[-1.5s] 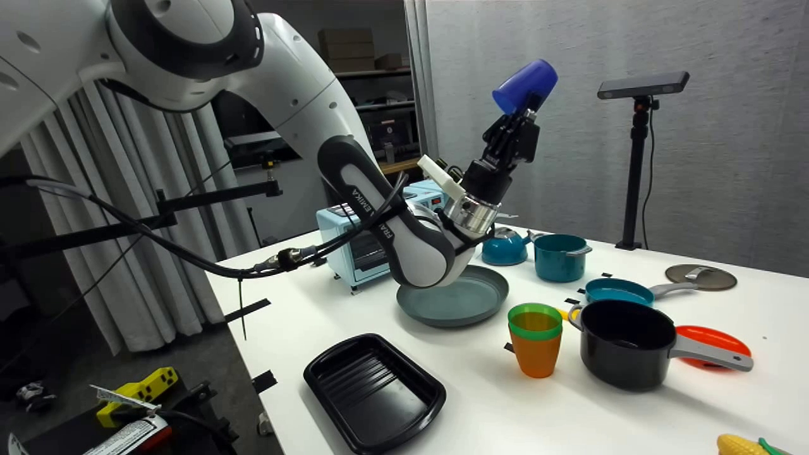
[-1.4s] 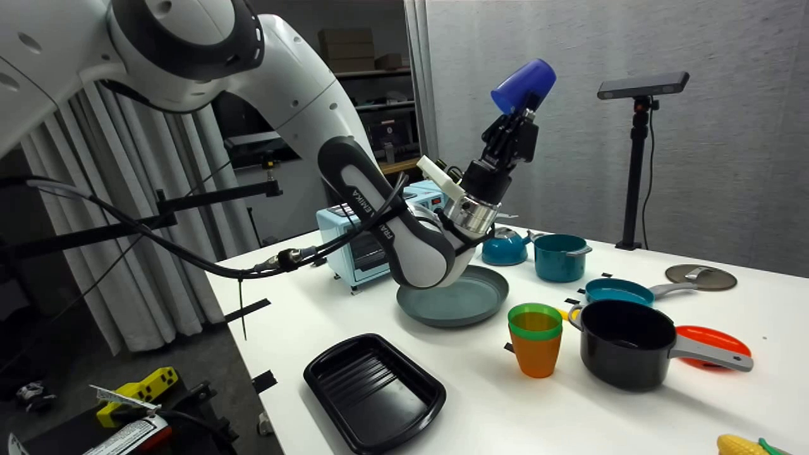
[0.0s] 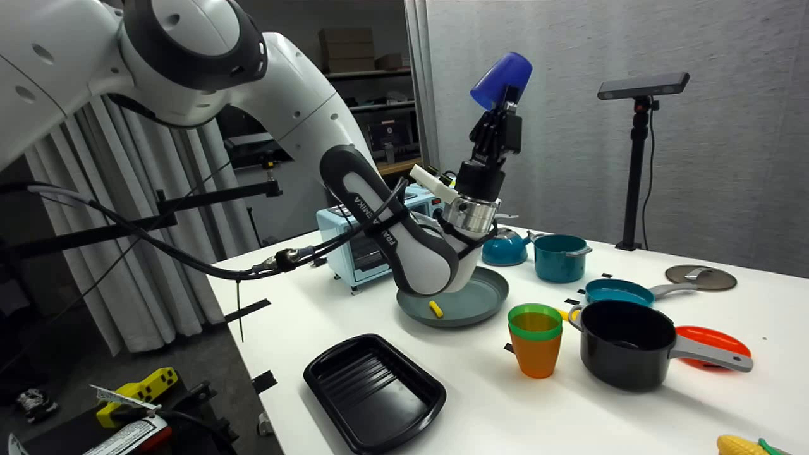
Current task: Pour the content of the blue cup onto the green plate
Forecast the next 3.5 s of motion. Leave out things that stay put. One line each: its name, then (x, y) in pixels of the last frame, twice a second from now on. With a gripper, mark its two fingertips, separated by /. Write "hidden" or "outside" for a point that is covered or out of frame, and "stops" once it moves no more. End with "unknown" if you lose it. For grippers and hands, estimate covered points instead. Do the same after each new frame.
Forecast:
blue cup: (502, 82) (502, 82) (522, 106) (546, 162) (582, 155) (647, 95) (624, 129) (557, 198)
yellow toy fry: hidden (464, 297) (445, 313) stops
gripper: (507, 86)/(510, 86) (506, 86)/(509, 87) (524, 113)/(526, 115) (542, 173)/(543, 176) (565, 190)/(565, 194) (651, 85)/(649, 91) (609, 152)/(606, 156) (536, 207)/(533, 210)

